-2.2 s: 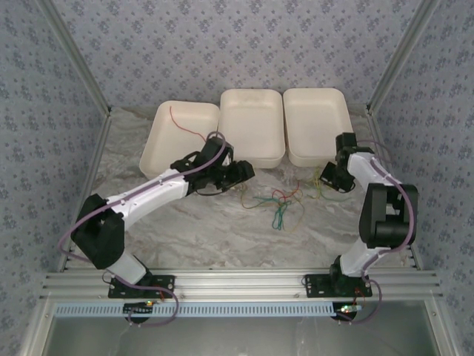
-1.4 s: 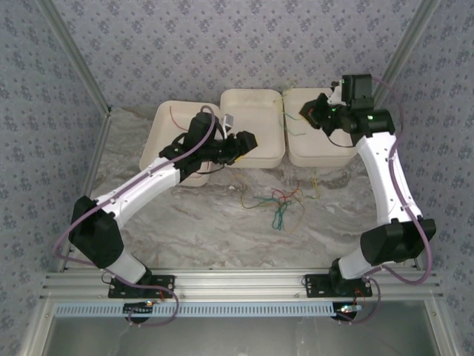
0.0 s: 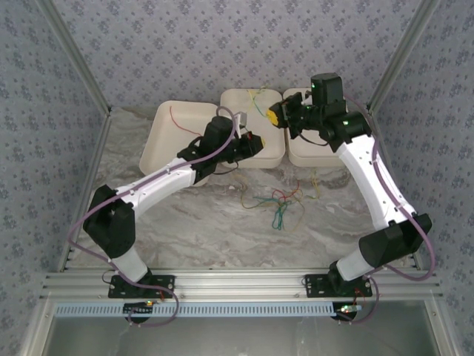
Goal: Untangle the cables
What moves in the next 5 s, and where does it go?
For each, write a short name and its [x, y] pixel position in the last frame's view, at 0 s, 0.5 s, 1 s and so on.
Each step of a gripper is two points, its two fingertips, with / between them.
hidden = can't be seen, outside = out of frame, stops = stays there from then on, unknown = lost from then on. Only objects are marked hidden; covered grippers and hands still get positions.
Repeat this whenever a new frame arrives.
yellow-green striped cable: [258, 102] [273, 110] [288, 118] [303, 112] [299, 111] [268, 101] [258, 108] [257, 125] [252, 114] [244, 91] [236, 105]
robot's left gripper: [263, 143]/[263, 143] [232, 163]/[233, 163] [212, 164]/[212, 164] [241, 173]/[242, 173] [247, 182]/[248, 182] [229, 172]/[229, 172] [236, 161]/[237, 161] [239, 150]/[239, 150] [231, 146]/[231, 146] [233, 116]/[233, 116] [230, 138]/[231, 138]
robot's right gripper: [268, 113]/[269, 113] [304, 101]/[304, 102] [339, 105]/[339, 106] [360, 52]/[360, 53] [351, 53]/[351, 53] [296, 56]/[296, 57] [276, 86]/[277, 86] [266, 96]/[273, 109] [287, 69]/[295, 84] [294, 76]/[304, 90] [295, 85]/[305, 99]

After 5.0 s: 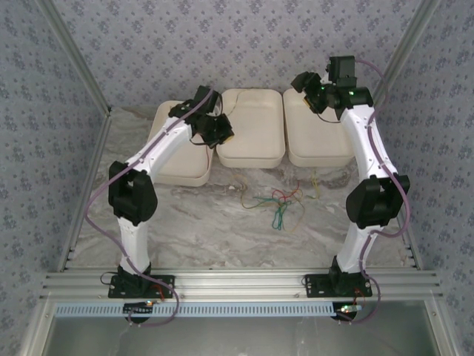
yellow-green striped cable: [236, 105] [243, 110] [249, 43] [250, 91] [245, 111] [242, 110] [247, 112] [245, 120] [244, 123] stops
robot's left gripper: [230, 138]/[231, 137] [239, 138]/[239, 137] [243, 106]/[243, 106] [239, 146]/[239, 146] [223, 148]/[223, 148] [245, 138]/[246, 138] [249, 145]/[255, 139] [247, 147]/[264, 131] [242, 153]/[261, 136] [242, 146]/[257, 132] [241, 147]/[255, 135]
robot's right gripper: [295, 85]/[305, 99] [294, 86]/[304, 99] [296, 87]/[306, 101] [299, 89]/[309, 103] [299, 89]/[309, 103] [299, 89]/[309, 103] [298, 94]/[309, 107] [310, 141]/[322, 152] [309, 173]/[322, 181] [311, 189]/[322, 193] [319, 192]/[319, 192]

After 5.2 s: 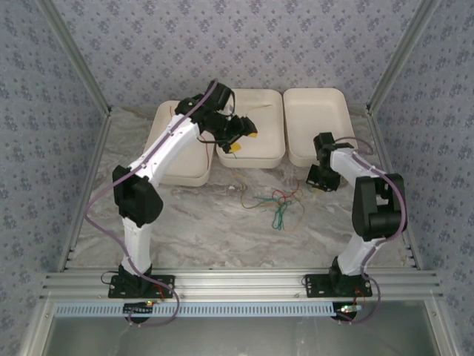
short yellow cable: [315, 188] [303, 174] [291, 161] [281, 150] [265, 142] [247, 139] [242, 141] [242, 139] [247, 132] [252, 125] [252, 123]
robot's left gripper: [240, 148]/[254, 136] [271, 155]/[285, 145] [272, 159]/[284, 153] [276, 152]/[277, 151] [250, 127]/[250, 127] [238, 110]/[239, 109] [241, 114]/[241, 113] [240, 109]/[241, 109] [223, 100]/[234, 86] [200, 90]/[216, 76] [196, 134]/[215, 123]
robot's right gripper: [319, 188]/[319, 188] [299, 153]/[299, 154] [288, 155]/[288, 155] [285, 155]/[286, 156] [279, 163]/[279, 163] [257, 192]/[258, 192] [249, 199]/[249, 199] [250, 195]/[250, 194] [248, 178]/[248, 178] [256, 157]/[257, 157] [260, 138]/[260, 138]

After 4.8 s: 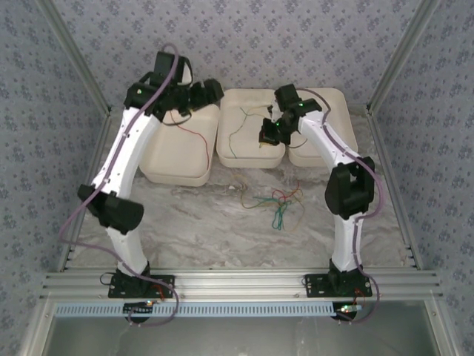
short yellow cable: [255, 120] [249, 128] [244, 135] stops
long thin yellow cable: [270, 202] [270, 202] [270, 202] [270, 202] [270, 202] [270, 202] [273, 201] [275, 201] [276, 193] [266, 192] [256, 194]
red cable: [287, 194] [287, 194] [287, 194] [287, 194] [287, 194] [286, 195] [287, 194] [287, 194] [286, 195] [297, 175] [315, 161]
green cable: [280, 215] [280, 215] [280, 215] [280, 215] [280, 215] [280, 215] [283, 213] [285, 213] [296, 193] [312, 161] [328, 145]
green cable: [273, 205] [273, 205] [273, 205] [273, 205] [273, 205] [273, 205] [277, 205] [280, 205] [276, 196] [264, 193] [251, 192]
robot's left gripper: [198, 104]/[218, 94] [198, 156]/[216, 146] [203, 157]/[220, 148] [220, 187]/[237, 182] [239, 201]/[256, 195] [254, 199]/[269, 194] [258, 197]/[275, 198] [261, 199]/[274, 206] [266, 200]/[266, 201] [240, 204]/[240, 205] [234, 205]/[234, 205]
robot's right gripper: [261, 142]/[262, 142] [253, 137]/[263, 141] [268, 135]/[278, 138] [290, 195]/[302, 201] [288, 197]/[295, 206] [289, 203]/[291, 206] [294, 200]/[294, 200] [296, 199]/[296, 200] [303, 190]/[303, 191] [329, 145]/[329, 146] [342, 140]/[342, 140]

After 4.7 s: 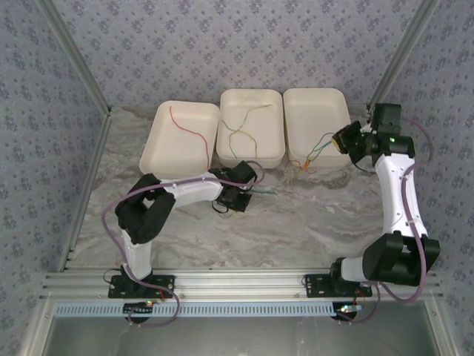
long thin yellow cable: [261, 193] [252, 195] [244, 193] [240, 184] [243, 180] [248, 179] [248, 180] [253, 187] [270, 196] [287, 205] [283, 205]
red cable: [304, 165] [322, 158] [320, 166] [281, 200] [281, 202] [281, 202] [281, 202] [281, 202] [282, 200] stops
green cable: [319, 148] [333, 143] [327, 148] [296, 190] [295, 203] stops
green cable: [258, 192] [247, 191] [238, 191] [251, 173] [259, 164] [262, 166] [263, 166] [266, 172] [268, 173] stops
robot's left gripper: [239, 205]/[239, 205] [226, 203]/[226, 203] [217, 203]/[218, 203] [232, 181]/[233, 181] [246, 176]/[246, 176] [251, 175]/[251, 175] [251, 175]/[252, 175] [254, 176]/[255, 176] [235, 169]/[252, 165] [252, 164]/[268, 157] [264, 162]/[266, 161]
robot's right gripper: [334, 140]/[334, 140] [349, 136]/[349, 137] [339, 133]/[339, 134] [304, 188]/[305, 188] [292, 166]/[300, 175] [275, 155]/[278, 169] [275, 160]/[275, 177] [280, 166]/[280, 168] [285, 153]/[285, 154] [278, 169]/[278, 169] [275, 172]/[276, 173]

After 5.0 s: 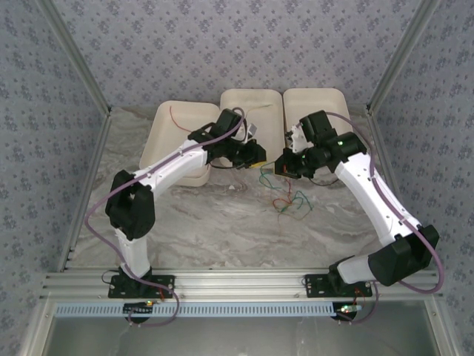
long thin yellow cable: [283, 205] [260, 202] stops
green cable: [267, 176] [285, 148] [278, 150] [266, 158] [253, 167] [252, 169] [248, 174] [237, 178] [241, 144] [250, 132] [250, 134]
robot's left gripper: [263, 162]/[267, 161] [240, 187]/[241, 187] [232, 174]/[245, 166] [243, 161]/[252, 147] [246, 168]/[253, 156] [250, 166]/[256, 158] [250, 159]/[251, 159] [246, 142]/[246, 142] [237, 111]/[237, 110] [237, 105]/[237, 105] [239, 106]/[239, 105]
robot's right gripper: [275, 172]/[276, 173] [295, 152]/[296, 152] [289, 151]/[290, 152] [261, 175]/[262, 175] [260, 171]/[261, 170] [259, 173]/[260, 172] [255, 182]/[256, 181] [237, 194]/[238, 193] [267, 159]/[276, 161] [266, 136]/[272, 151] [253, 122]/[258, 136]

